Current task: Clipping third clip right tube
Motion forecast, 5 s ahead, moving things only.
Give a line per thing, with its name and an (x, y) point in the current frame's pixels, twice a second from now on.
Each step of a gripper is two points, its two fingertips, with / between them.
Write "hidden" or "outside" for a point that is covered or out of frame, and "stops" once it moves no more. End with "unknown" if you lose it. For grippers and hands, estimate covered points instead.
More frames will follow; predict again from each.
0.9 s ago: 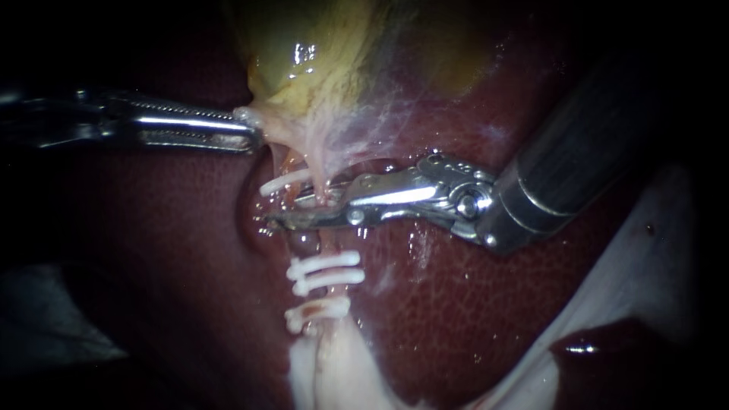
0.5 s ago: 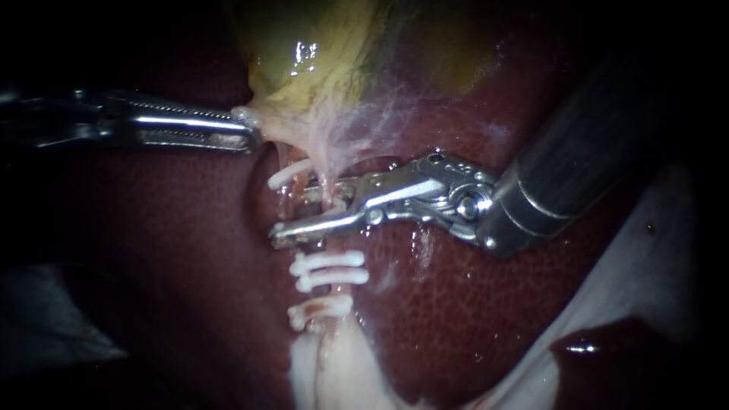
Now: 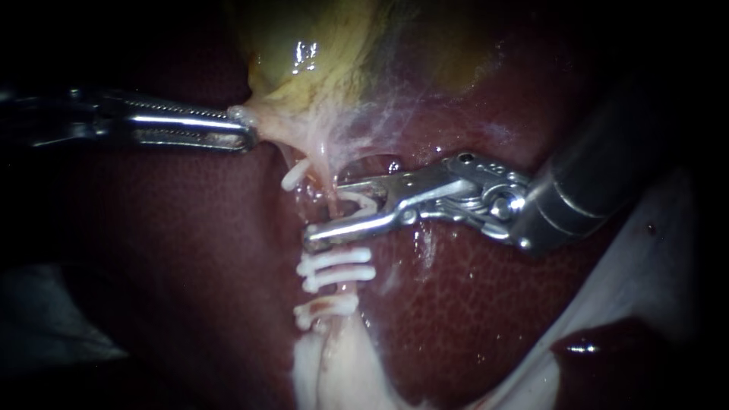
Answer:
white surgical clip: (346, 211) (369, 215) (380, 218) (363, 219) (384, 213) (396, 209) (379, 215) (362, 220) (345, 222) (338, 226) (323, 219)
right gripper: (328, 191)/(306, 238) (339, 196)/(331, 245) (341, 200)/(350, 247) (323, 203)/(331, 247) (344, 197)/(352, 243) (358, 194)/(365, 240) (344, 199)/(347, 244) (330, 205)/(328, 247) (309, 205)/(312, 250) (298, 209)/(305, 257) (281, 203)/(289, 249)

